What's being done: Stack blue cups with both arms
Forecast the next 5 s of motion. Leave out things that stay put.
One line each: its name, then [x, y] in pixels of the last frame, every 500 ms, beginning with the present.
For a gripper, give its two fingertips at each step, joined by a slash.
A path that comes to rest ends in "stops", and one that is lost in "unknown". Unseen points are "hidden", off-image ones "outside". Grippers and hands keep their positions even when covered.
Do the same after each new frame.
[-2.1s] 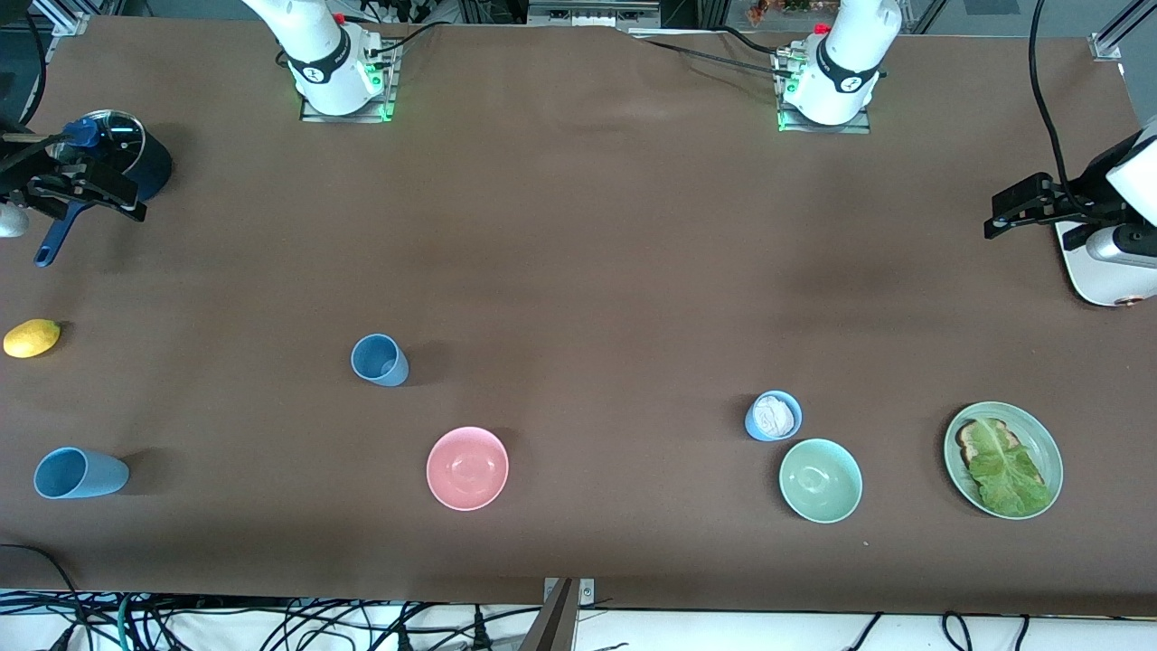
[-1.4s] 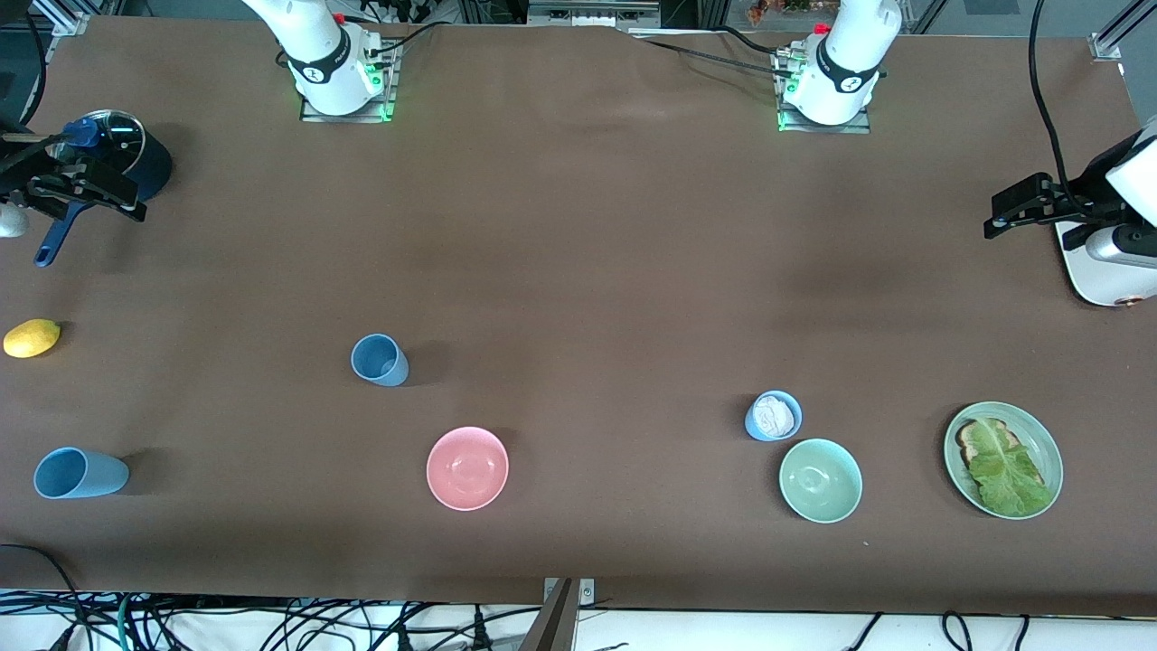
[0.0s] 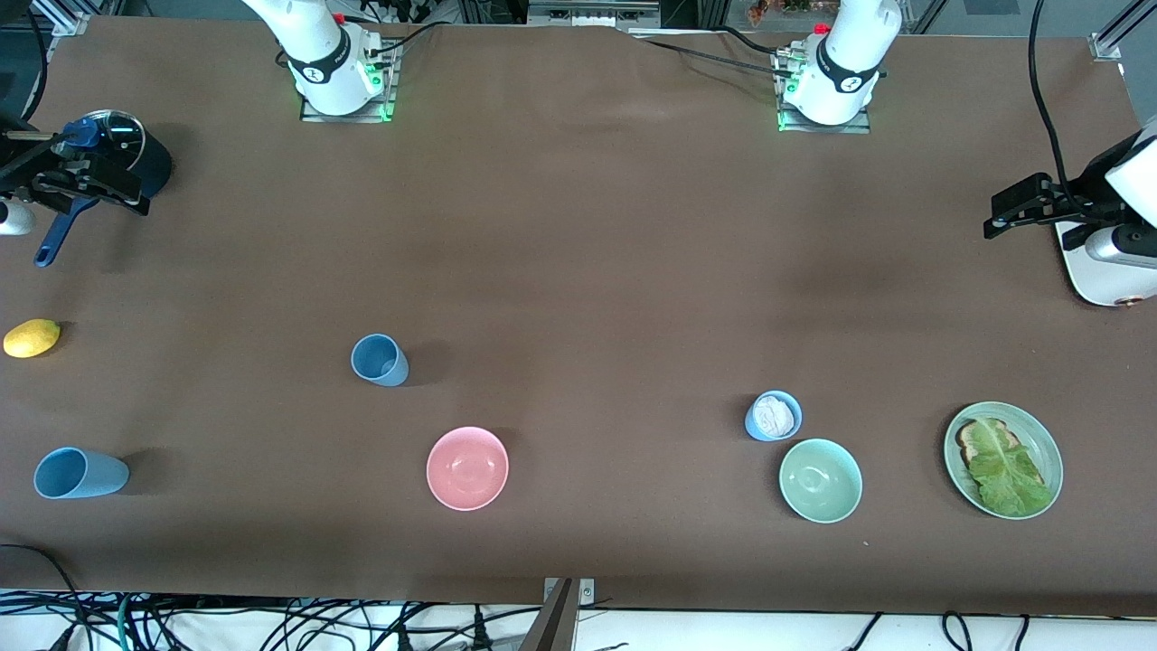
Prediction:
robot's left gripper: [988, 231]/[1062, 242] [980, 232]/[1054, 244] [931, 247]/[1003, 263] [904, 273]/[970, 289] [889, 306]/[952, 320] [820, 337]/[880, 336] [770, 358]/[828, 352] [784, 389]/[838, 381] [780, 404]/[833, 395] [776, 412]/[827, 403] [773, 419]/[823, 411]

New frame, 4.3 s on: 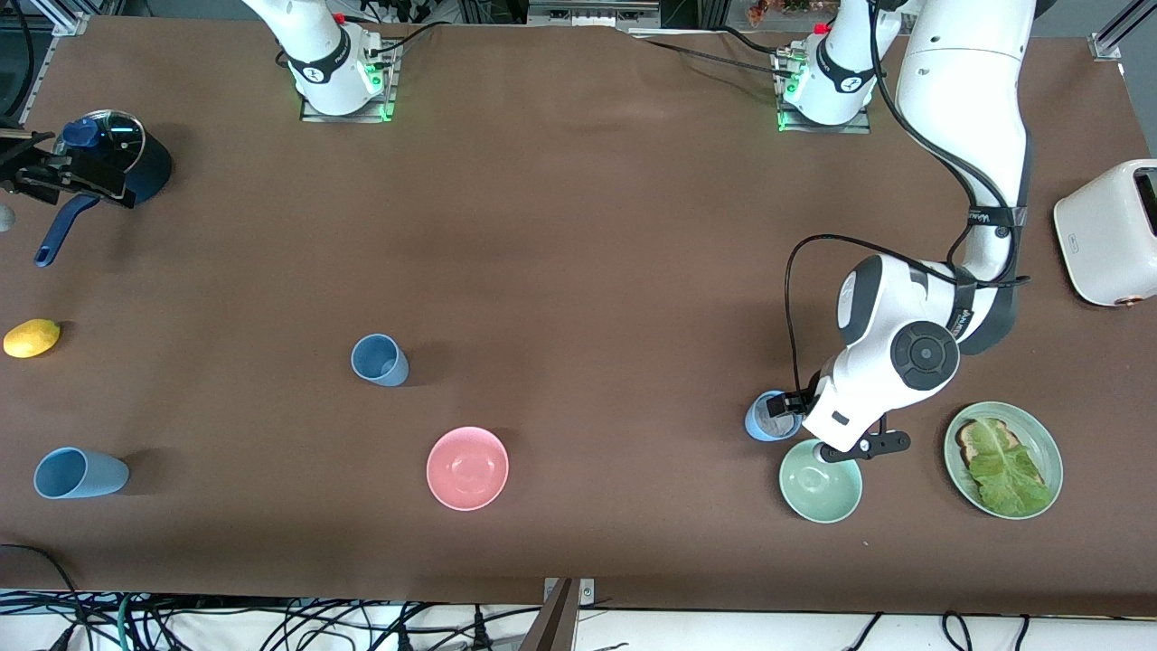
blue cup with white contents: [772, 416] [772, 416] [772, 416] [773, 422] [743, 413] [692, 394] [616, 364] [569, 343] [563, 352] stops
robot's left gripper: [778, 410]/[829, 402] [775, 417]/[825, 408] [773, 423]/[820, 415] [789, 421]/[799, 420] [788, 421]/[791, 420] [707, 389]/[710, 388] [625, 351]/[628, 350] [582, 329]/[584, 327] [578, 342]/[580, 340] [572, 351]/[588, 341] [549, 356]/[592, 331]

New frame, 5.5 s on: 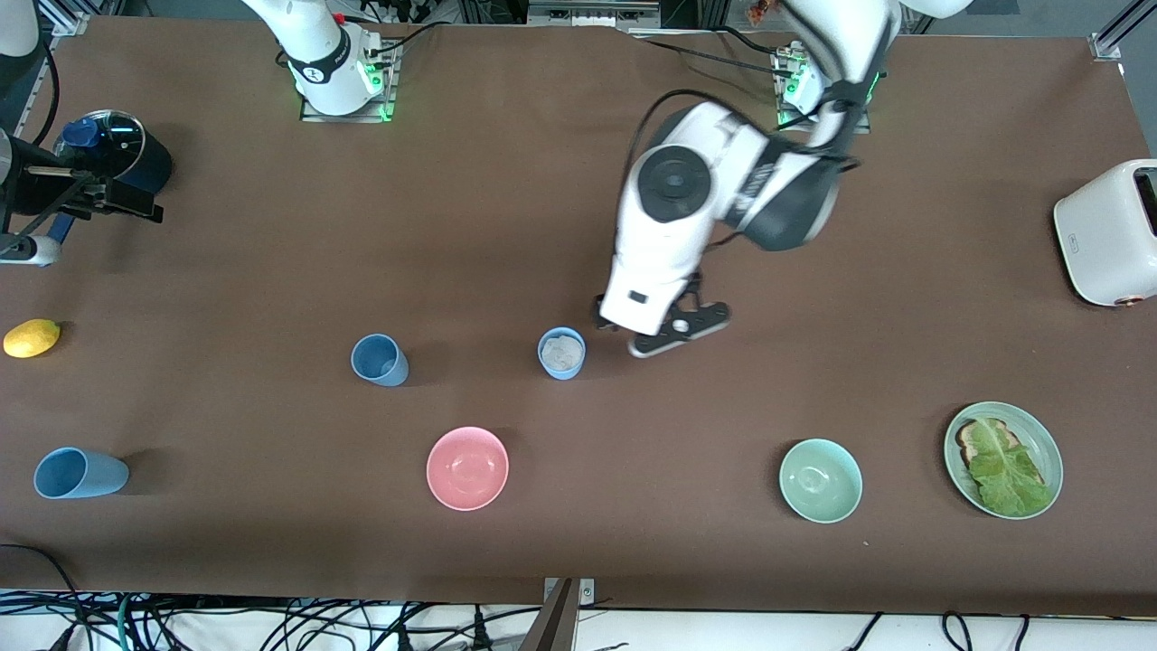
empty blue cup: [380, 360] [380, 360] [380, 360] [380, 360] [380, 360] [377, 361] [370, 353] [427, 338] [515, 322] [548, 331] [556, 336]
robot's left gripper: [615, 323]/[670, 303] [759, 332]/[823, 326] [921, 344]/[989, 344] [956, 294]/[1024, 291] [960, 281]/[1028, 279] [994, 264]/[1065, 260] [1025, 237]/[1099, 234] [1019, 231]/[1095, 235] stops
robot's right gripper: [92, 213]/[158, 216] [166, 265]/[230, 260] [226, 340]/[284, 335] [309, 369]/[361, 366] [326, 364]/[374, 361] [351, 362]/[361, 361] [341, 362]/[344, 362] [394, 334]/[397, 334] [491, 313]/[494, 313] [529, 327]/[532, 327] [533, 331]/[536, 332]

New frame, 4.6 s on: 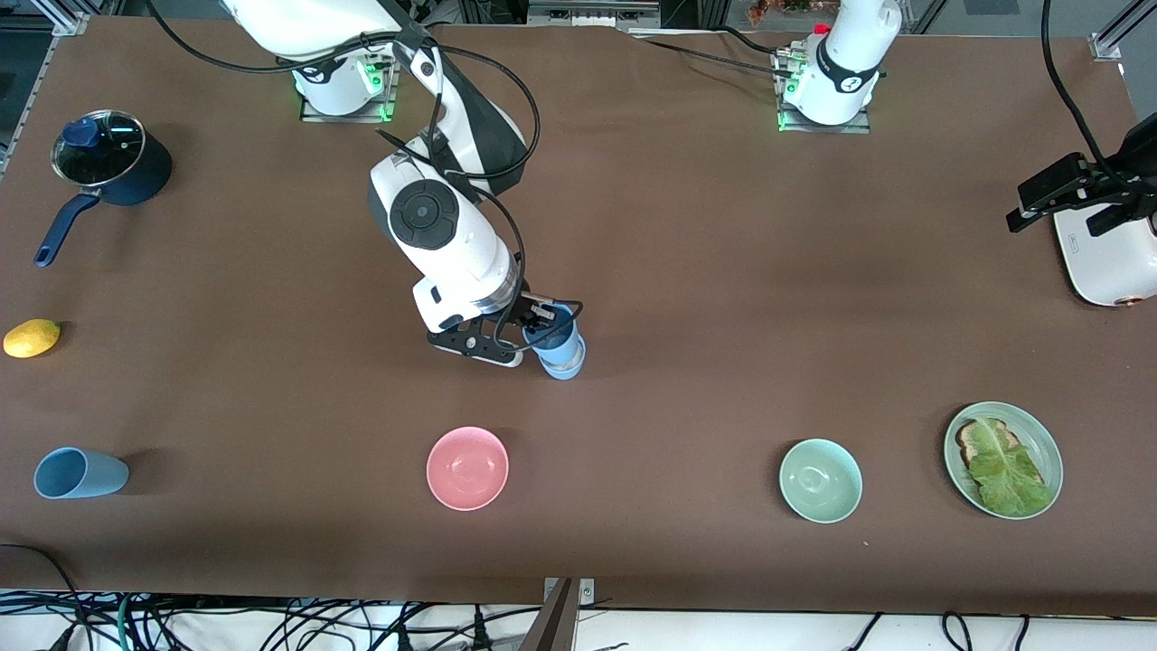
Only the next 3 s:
robot's right gripper: [528, 328]/[531, 329] [534, 331]/[536, 332] [526, 330]/[544, 333] [467, 333]/[522, 346] [299, 295]/[368, 304] [183, 259]/[252, 266] [116, 234]/[183, 245]

